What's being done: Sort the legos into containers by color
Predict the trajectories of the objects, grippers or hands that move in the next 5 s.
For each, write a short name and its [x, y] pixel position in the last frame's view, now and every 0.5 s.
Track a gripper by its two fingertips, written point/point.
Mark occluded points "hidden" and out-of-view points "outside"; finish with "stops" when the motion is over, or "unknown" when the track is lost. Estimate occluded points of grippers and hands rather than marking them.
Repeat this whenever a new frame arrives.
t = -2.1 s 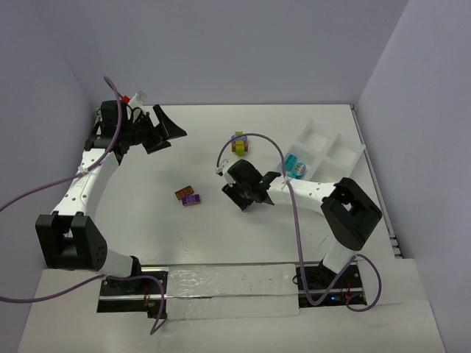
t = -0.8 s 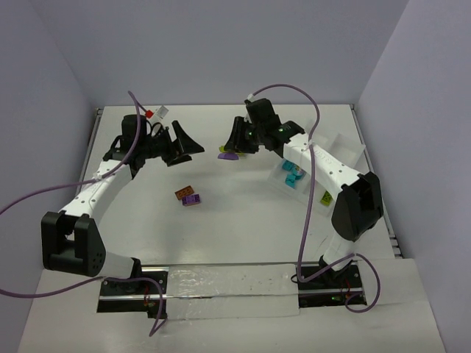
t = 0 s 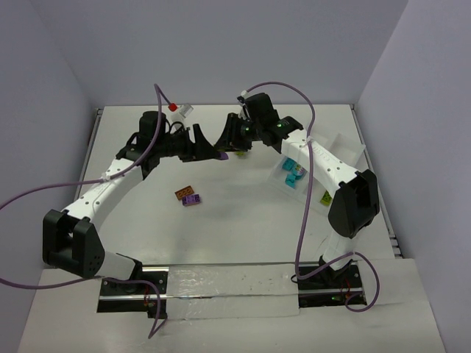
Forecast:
purple curved lego: [219, 157] [219, 157] [219, 157] [219, 165] [222, 172] [225, 170] [226, 163] [223, 153] [219, 156] [219, 156] hidden
lime curved lego: hidden hidden [224, 150] [236, 140] [292, 152] [320, 175] [313, 193] [313, 193] hidden hidden hidden
robot's left gripper: [210, 156]/[220, 154] [212, 154]/[223, 153] [214, 154]/[219, 153] [215, 161]/[220, 161] [214, 168]/[219, 168] [220, 163]/[225, 162] [219, 162]/[224, 161] [215, 151]/[220, 150] [212, 154]/[217, 153] [213, 155]/[218, 154] [204, 152]/[221, 149]
robot's right gripper: [216, 147]/[223, 149] [216, 148]/[223, 149] [216, 148]/[223, 150] [226, 142]/[233, 145] [296, 149]/[303, 153] [322, 177]/[329, 183] [311, 161]/[323, 168] [238, 169]/[248, 157] [220, 168]/[228, 152] [216, 161]/[219, 154] [217, 165]/[220, 159]

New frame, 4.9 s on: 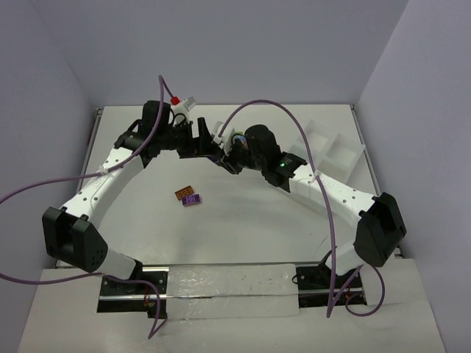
purple curved lego: hidden [223, 162] hidden hidden hidden hidden hidden hidden hidden [350, 157] [350, 157]
robot's left gripper: [206, 154]/[222, 151] [168, 140]/[189, 132] [160, 147]/[182, 139] [159, 151]/[181, 142] [157, 155]/[179, 146] [156, 156]/[178, 148] [155, 158]/[177, 150] [154, 159]/[176, 150] [158, 186]/[179, 175] [173, 208]/[194, 200] [180, 205]/[201, 199]
robot's right gripper: [215, 162]/[218, 156] [252, 152]/[257, 149] [315, 143]/[321, 147] [342, 144]/[347, 148] [344, 146]/[348, 150] [345, 141]/[349, 146] [347, 147]/[353, 152] [336, 138]/[352, 150] [254, 142]/[273, 142] [244, 153]/[262, 152] [248, 153]/[267, 152]

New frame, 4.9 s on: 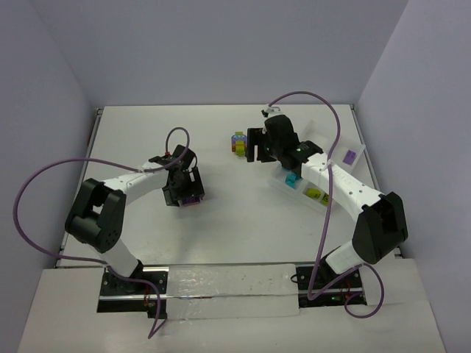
purple rectangular lego: [191, 200] [193, 200] [202, 195] [203, 194] [203, 194] [203, 194] [203, 194] hidden hidden hidden [336, 156]
robot's left gripper: [180, 205]/[201, 198] [186, 204]/[206, 199] [195, 196]/[218, 192] [155, 176]/[177, 164] [141, 178]/[162, 164] [140, 183]/[162, 169] [140, 183]/[162, 169] [141, 183]/[163, 170] [144, 182]/[166, 169] stops
robot's right gripper: [246, 154]/[265, 152] [250, 150]/[269, 149] [265, 148]/[284, 149] [229, 179]/[249, 176] [191, 191]/[215, 187] [194, 199]/[217, 195] [196, 195]/[215, 191] [204, 192]/[220, 188] [298, 145]/[315, 153] [346, 141]/[358, 154] [340, 138]/[355, 154]

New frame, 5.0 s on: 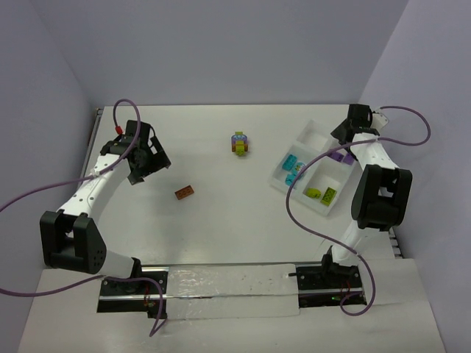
brown flat lego: [184, 193] [184, 193] [187, 191] [195, 193] [202, 196] [202, 196] [202, 196] [201, 195] [200, 194] hidden hidden
robot's left gripper: [144, 179]/[166, 167] [146, 192]/[169, 181] [167, 190]/[190, 187] [181, 194]/[203, 192] [184, 191]/[207, 190] [150, 172]/[174, 163] [130, 177]/[152, 162] [130, 180]/[152, 166] stops
robot's right gripper: [340, 138]/[355, 154] [288, 123]/[310, 130] [250, 148]/[272, 148] [264, 140]/[289, 140] [259, 145]/[283, 145] [226, 180]/[242, 164] [204, 200]/[211, 180] [200, 204]/[206, 188] [201, 192]/[204, 185] [289, 122]/[296, 124] [319, 128]/[326, 132]

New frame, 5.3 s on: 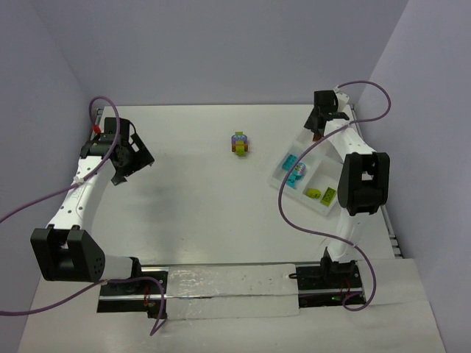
multicolored lego stack: [240, 145] [240, 145] [240, 145] [240, 145] [239, 145] [230, 152] [223, 165] [224, 175] [221, 176] [220, 177] [223, 181]
small lime lego: [239, 135] [239, 135] hidden hidden hidden hidden [212, 152] [212, 162] [209, 163] [207, 164] [202, 163]
robot's left gripper: [126, 179]/[149, 165] [127, 179]/[149, 165] [126, 180]/[148, 165] [126, 180]/[148, 165] [126, 180]/[148, 165] [127, 181]/[149, 167] [139, 168]/[160, 154] [179, 173]/[191, 157] [195, 168]/[206, 155] [208, 164]/[215, 155] [211, 163]/[214, 159]
robot's right gripper: [314, 128]/[328, 135] [274, 123]/[294, 125] [228, 142]/[249, 139] [229, 139]/[251, 138] [231, 143]/[245, 143] [224, 139]/[240, 139] [213, 169]/[227, 163] [211, 170]/[226, 161] [209, 174]/[222, 164] stops

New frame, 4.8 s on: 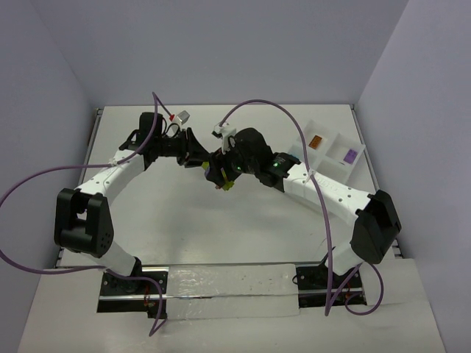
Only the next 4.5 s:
multicolored lego stack: [220, 177] [227, 184] [229, 188] stops
small lime lego: [207, 165] [196, 161] [184, 165] [180, 165] [192, 161] [195, 157] hidden hidden hidden [326, 192]
robot's left gripper: [211, 162]/[214, 159] [202, 159]/[205, 156] [185, 163]/[190, 158] [179, 164]/[184, 159] [194, 160]/[198, 155] [199, 156]/[202, 150] [200, 156]/[202, 150] [195, 159]/[203, 141] [176, 146]/[191, 130] [172, 155]/[189, 140]
robot's right gripper: [207, 177]/[220, 166] [210, 179]/[223, 169] [217, 185]/[232, 179] [218, 189]/[237, 183] [200, 171]/[215, 161] [194, 167]/[207, 158] [192, 159]/[202, 153] [197, 156]/[204, 152] [276, 155]/[285, 157] [320, 176]/[333, 185]

